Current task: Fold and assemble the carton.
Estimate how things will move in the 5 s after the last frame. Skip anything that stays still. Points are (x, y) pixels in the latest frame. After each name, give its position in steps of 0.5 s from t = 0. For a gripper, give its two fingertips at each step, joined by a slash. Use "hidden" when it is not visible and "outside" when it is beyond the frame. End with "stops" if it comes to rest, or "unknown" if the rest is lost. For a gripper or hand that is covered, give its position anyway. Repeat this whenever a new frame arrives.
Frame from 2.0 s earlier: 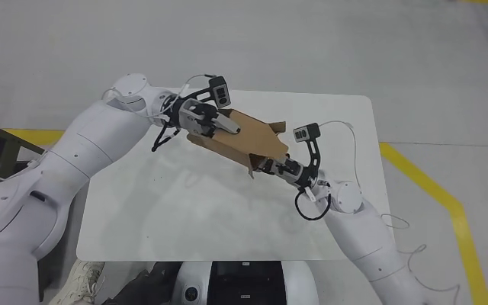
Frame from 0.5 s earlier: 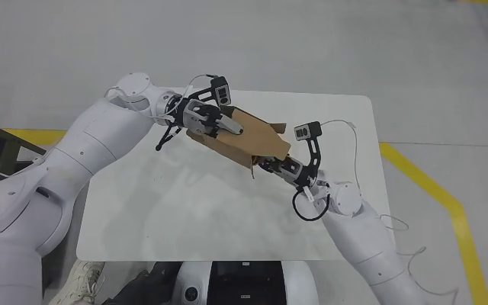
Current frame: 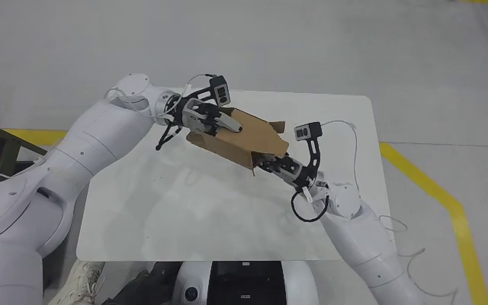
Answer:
brown cardboard carton: (238, 139) (235, 130) (236, 130) (236, 133) (236, 133) (236, 133) (233, 135) (226, 124) (229, 126) (231, 128) (232, 134)
robot's left gripper: (243, 131)/(243, 130) (237, 120)/(237, 120) (237, 121)/(237, 121) (239, 124)/(239, 124) (238, 127)/(238, 126) (238, 128)/(238, 128) (238, 128)/(237, 127) (229, 115)/(229, 115) (233, 119)/(233, 119) (236, 123)/(236, 123) (238, 131)/(238, 131)
robot's right gripper: (258, 145)/(245, 148) (284, 151)/(255, 151) (263, 146)/(247, 149) (253, 145)/(244, 147) (250, 143)/(248, 144) (247, 143)/(246, 143) (254, 141)/(246, 144) (278, 169)/(250, 162) (281, 189)/(238, 170) (287, 166)/(248, 152) (291, 161)/(253, 147)

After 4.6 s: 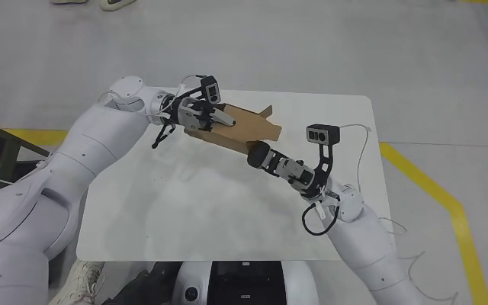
brown cardboard carton: (232, 129) (232, 135) (231, 138) (231, 137) (232, 141) (231, 140) (230, 139) stops
robot's right gripper: (289, 165)/(250, 150) (290, 161)/(251, 148) (296, 165)/(254, 150) (331, 137)/(286, 127) (315, 147)/(270, 134) (303, 150)/(258, 142) (297, 140)/(253, 139) (303, 140)/(259, 137) (315, 142)/(264, 142) (295, 139)/(251, 141) (288, 140)/(245, 142)

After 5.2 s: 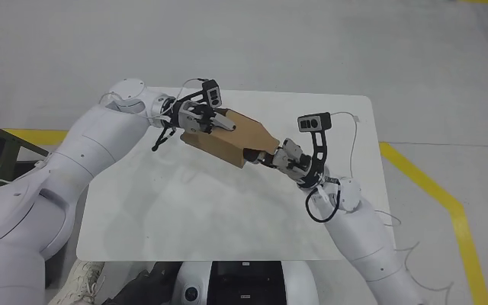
brown cardboard carton: (228, 137) (224, 132) (224, 134) (223, 135) (222, 135) (222, 136) (222, 138) (220, 135) (209, 131) (210, 130) (215, 140)
robot's left gripper: (237, 129)/(236, 129) (231, 122)/(231, 122) (233, 130)/(233, 129) (235, 129)/(235, 128) (234, 129)/(234, 128) (235, 130)/(235, 130) (236, 132)/(236, 132) (233, 128)/(233, 128) (224, 130)/(224, 129) (226, 132)/(226, 132) (229, 148)/(229, 148)
robot's right gripper: (288, 144)/(245, 144) (324, 149)/(271, 144) (320, 140)/(271, 137) (290, 134)/(255, 140) (286, 138)/(250, 143) (275, 139)/(241, 146) (273, 139)/(239, 146) (289, 137)/(251, 143) (286, 145)/(256, 147) (253, 158)/(253, 150) (267, 157)/(267, 151)

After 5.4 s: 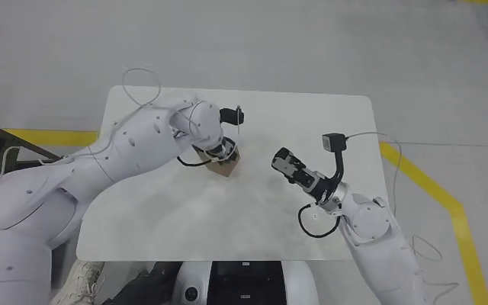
robot's left gripper: (231, 161)/(232, 161) (226, 155)/(256, 168) (227, 137)/(252, 139) (206, 116)/(216, 105) (195, 106)/(197, 90) (195, 106)/(197, 90) (195, 106)/(197, 90) (194, 105)/(195, 87) (161, 101)/(147, 77) stops
robot's right gripper: (275, 162)/(273, 154) (279, 164)/(275, 155) (278, 167)/(273, 157) (261, 158)/(273, 141) (246, 161)/(268, 139) (235, 165)/(257, 134) (228, 170)/(238, 125) (231, 172)/(235, 124) (229, 165)/(221, 117) (228, 160)/(215, 121) (218, 140)/(218, 139)

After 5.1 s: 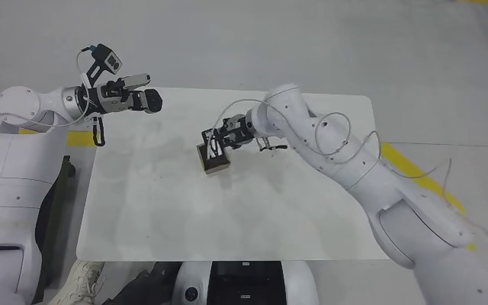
brown cardboard carton: (214, 155) (204, 155) (193, 155) (194, 150) (210, 126) (234, 113) stops
robot's left gripper: (161, 101)/(147, 77) (161, 101)/(147, 77) (164, 100)/(151, 77) (165, 100)/(151, 78) (167, 101)/(153, 79) (185, 120)/(178, 103) (197, 129)/(188, 109) (198, 125)/(192, 108) (191, 113)/(186, 119) (191, 111)/(185, 119) (183, 92)/(186, 122)
robot's right gripper: (218, 140)/(218, 139) (210, 138)/(210, 137) (220, 149)/(220, 149) (221, 150)/(221, 150) (246, 131)/(247, 131) (266, 124)/(266, 124) stops

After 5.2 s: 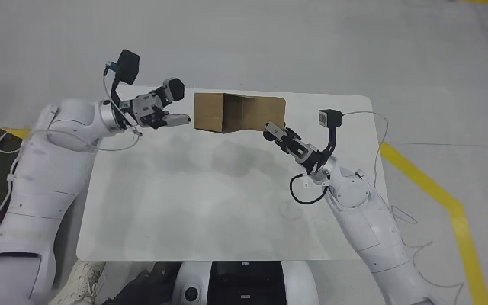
brown cardboard carton: (234, 113) (236, 111) (237, 109) (258, 111) (263, 121) (255, 128) (250, 129) (249, 127) (247, 130) (246, 134) (245, 138)
robot's left gripper: (183, 86)/(189, 123) (184, 85)/(198, 135) (183, 85)/(198, 135) (193, 93)/(204, 145) (217, 107)/(219, 161) (225, 105)/(224, 159) (229, 103)/(227, 156) (228, 105)/(227, 156) (231, 112)/(230, 149) (227, 115)/(226, 150) (230, 122)/(227, 157)
robot's right gripper: (266, 124)/(266, 124) (266, 124)/(266, 124) (269, 122)/(269, 122) (287, 126)/(287, 126) (292, 135)/(292, 135) (287, 141)/(287, 141) (280, 141)/(280, 141) (280, 139)/(279, 139) (279, 137)/(279, 138) (311, 129)/(290, 138) (294, 139)/(289, 137)

